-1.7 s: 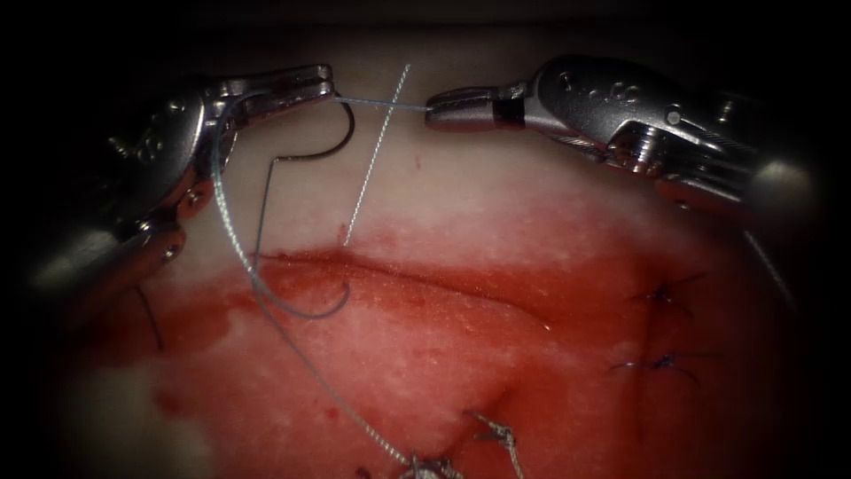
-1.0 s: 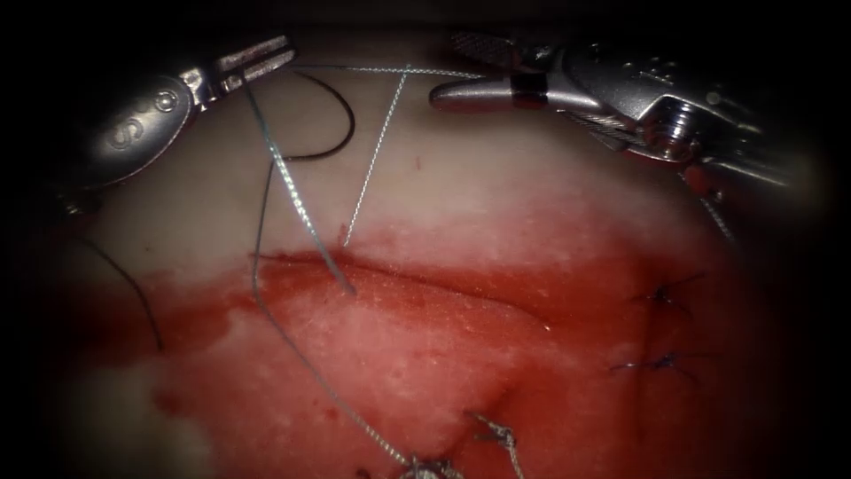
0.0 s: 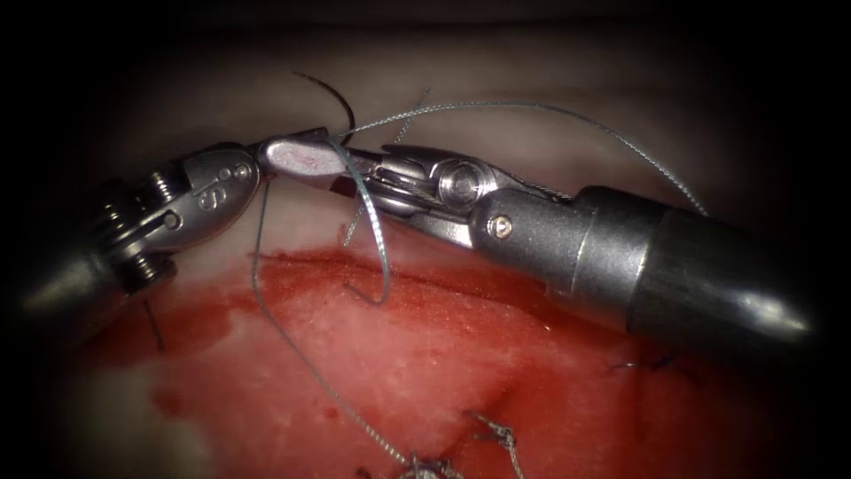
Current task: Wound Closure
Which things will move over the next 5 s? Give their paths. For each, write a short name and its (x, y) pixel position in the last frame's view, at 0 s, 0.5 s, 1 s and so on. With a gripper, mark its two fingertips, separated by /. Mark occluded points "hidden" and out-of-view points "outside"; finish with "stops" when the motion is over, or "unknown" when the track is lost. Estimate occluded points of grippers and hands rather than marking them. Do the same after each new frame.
left gripper: (326, 133)/(330, 146) (313, 171)/(315, 186) (312, 175)/(312, 191) (318, 156)/(318, 172) (323, 137)/(323, 153) (324, 145)/(324, 161) (322, 172)/(321, 187) (320, 190)/(319, 205) (317, 175)/(316, 191) (315, 160)/(314, 177) (321, 156)/(319, 174)
right gripper: (263, 148)/(263, 157) (285, 114)/(281, 126) (288, 130)/(284, 142) (278, 177)/(276, 189) (267, 224)/(269, 236) (270, 213)/(270, 225) (280, 162)/(277, 173) (291, 127)/(286, 138) (303, 157)/(299, 167) (316, 188)/(312, 197) (333, 192)/(330, 201)

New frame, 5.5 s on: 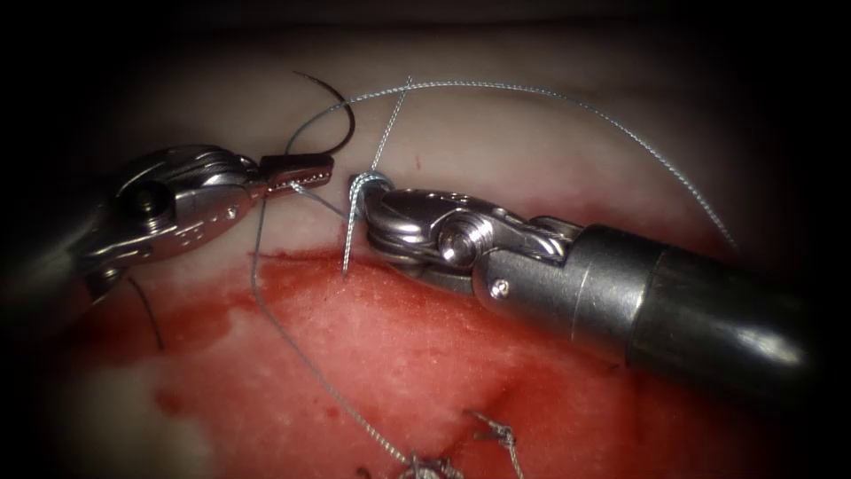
blue braided suture thread: (388, 229) (388, 225) (387, 226) (385, 225) (383, 227) (384, 234) (384, 233) (384, 236) (388, 239) (392, 242) (394, 247)
left gripper: (332, 160)/(330, 177) (332, 150)/(330, 168) (327, 148)/(324, 165) (323, 143)/(321, 161) (321, 143)/(320, 160) (324, 155)/(322, 172) (325, 158)/(324, 174) (325, 154)/(323, 170) (326, 113)/(326, 127) (324, 84)/(326, 96) (316, 73)/(318, 85)
right gripper: (355, 178)/(351, 188) (382, 164)/(368, 172) (379, 165)/(363, 172) (362, 167)/(351, 175) (346, 174)/(340, 184) (336, 193)/(331, 204) (339, 181)/(333, 192) (345, 179)/(340, 191) (335, 220)/(334, 232) (333, 261)/(335, 274) (346, 301)/(350, 316)

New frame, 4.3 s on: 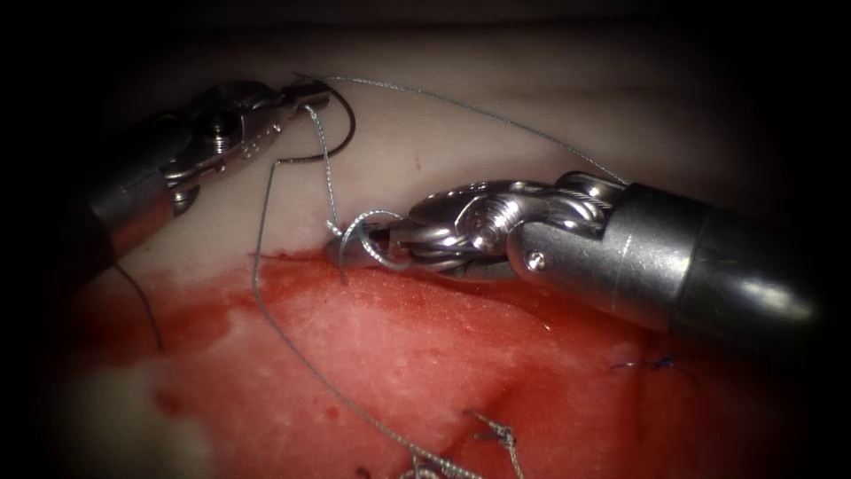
left gripper: (327, 88)/(328, 101) (319, 78)/(321, 89) (312, 67)/(314, 78) (308, 50)/(311, 59) (310, 24)/(314, 34) (311, 10)/(315, 21) (324, 5)/(328, 15) (327, 3)/(331, 14) (327, 3)/(331, 13) (327, 3)/(331, 13) (294, 6)/(298, 17)
right gripper: (328, 245)/(330, 257) (341, 285)/(344, 299) (353, 326)/(358, 341) (352, 373)/(360, 389) (338, 426)/(347, 440) (343, 452)/(354, 467) (346, 455)/(357, 470) (346, 455)/(357, 470) (344, 455)/(355, 470) (344, 454)/(355, 468) (367, 400)/(391, 444)

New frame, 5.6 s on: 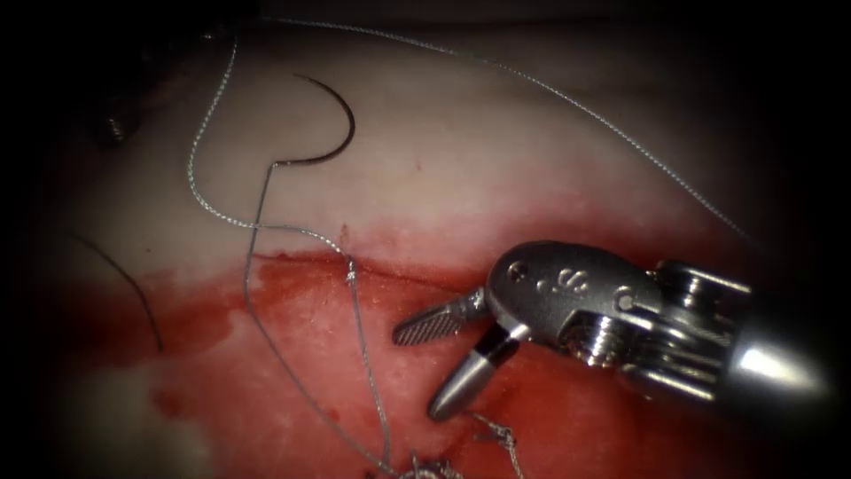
blue braided suture thread: (363, 234) (365, 228) (367, 223) (370, 217) (381, 235) (387, 256) (387, 261) (390, 273) (394, 266) stops
left gripper: (254, 9)/(259, 21) (265, 7)/(271, 19) (277, 5)/(283, 16) (289, 3)/(295, 13) (277, 53)/(284, 65) (290, 146)/(296, 160) (311, 205)/(316, 221) (315, 182)/(320, 197) (341, 126)/(345, 142) (354, 126)/(358, 142) (362, 140)/(366, 156)
right gripper: (395, 335)/(435, 415) (345, 295)/(371, 352) (295, 255)/(308, 288) (245, 216)/(245, 225) (281, 156)/(279, 165) (312, 115)/(309, 125) (313, 98)/(308, 108) (253, 133)/(251, 144) (282, 218)/(284, 229) (314, 262)/(319, 270) (339, 293)/(346, 299)

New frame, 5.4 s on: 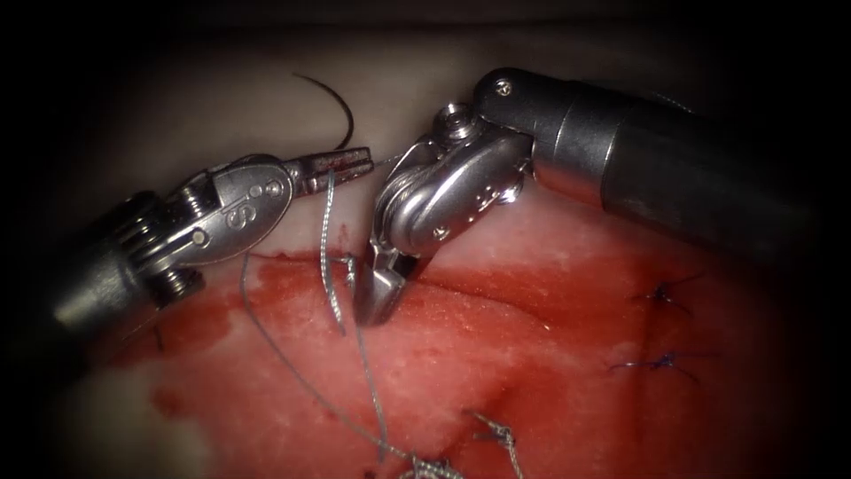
blue braided suture thread: (398, 271) (394, 267) (391, 263) (387, 259) (375, 233) (381, 236) (386, 248) (386, 256) (388, 258) (390, 260) (394, 261)
left gripper: (368, 152)/(372, 168) (351, 148)/(355, 163) (333, 126)/(338, 142) (316, 100)/(322, 116) (265, 0)/(273, 8) (287, 72)/(293, 82) (300, 121)/(305, 137) (307, 137)/(312, 152) (323, 162)/(326, 178) (339, 171)/(341, 187) (356, 157)/(357, 173)
right gripper: (359, 318)/(368, 322) (383, 281)/(391, 290) (369, 270)/(374, 279) (344, 265)/(347, 274) (296, 253)/(299, 262) (291, 171)/(291, 181) (319, 111)/(315, 121) (309, 105)/(305, 116) (288, 101)/(283, 113) (276, 129)/(273, 140) (280, 205)/(281, 215)

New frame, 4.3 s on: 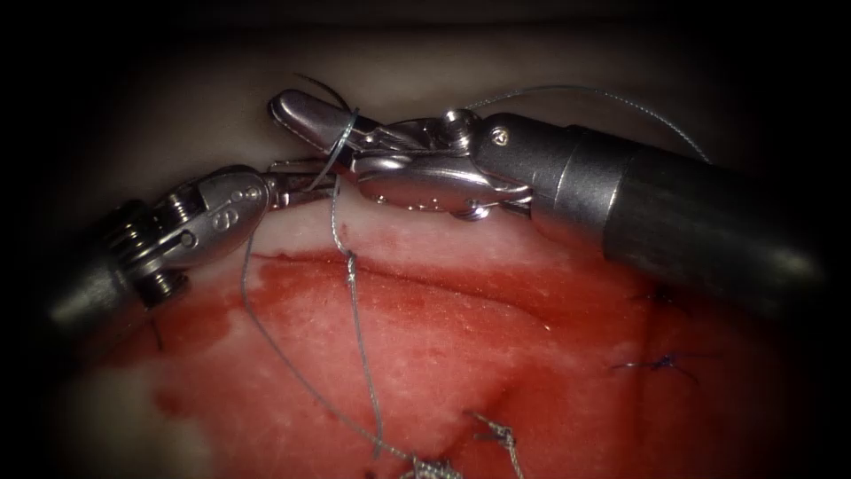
left gripper: (332, 177)/(335, 193) (349, 163)/(350, 179) (366, 148)/(366, 164) (379, 137)/(378, 153) (384, 114)/(384, 127) (379, 112)/(380, 125) (374, 119)/(376, 133) (375, 133)/(375, 145) (372, 144)/(371, 156) (370, 151)/(368, 164) (369, 157)/(366, 170)
right gripper: (275, 98)/(270, 110) (278, 174)/(278, 185) (281, 250)/(286, 260) (295, 303)/(304, 312) (303, 313)/(313, 321) (319, 318)/(330, 326) (339, 317)/(351, 325) (352, 322)/(364, 328) (349, 327)/(361, 334) (343, 333)/(361, 339) (335, 339)/(362, 344)

